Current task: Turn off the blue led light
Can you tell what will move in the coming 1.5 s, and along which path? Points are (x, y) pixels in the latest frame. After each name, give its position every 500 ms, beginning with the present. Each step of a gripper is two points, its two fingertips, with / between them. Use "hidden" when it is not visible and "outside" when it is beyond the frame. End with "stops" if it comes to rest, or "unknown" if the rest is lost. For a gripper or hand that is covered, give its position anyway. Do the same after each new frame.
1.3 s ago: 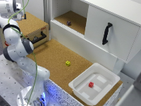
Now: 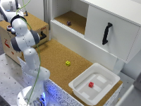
gripper: (15, 20)/(12, 21) (14, 23)/(14, 23) (14, 25)/(14, 25) (14, 23)/(14, 23)

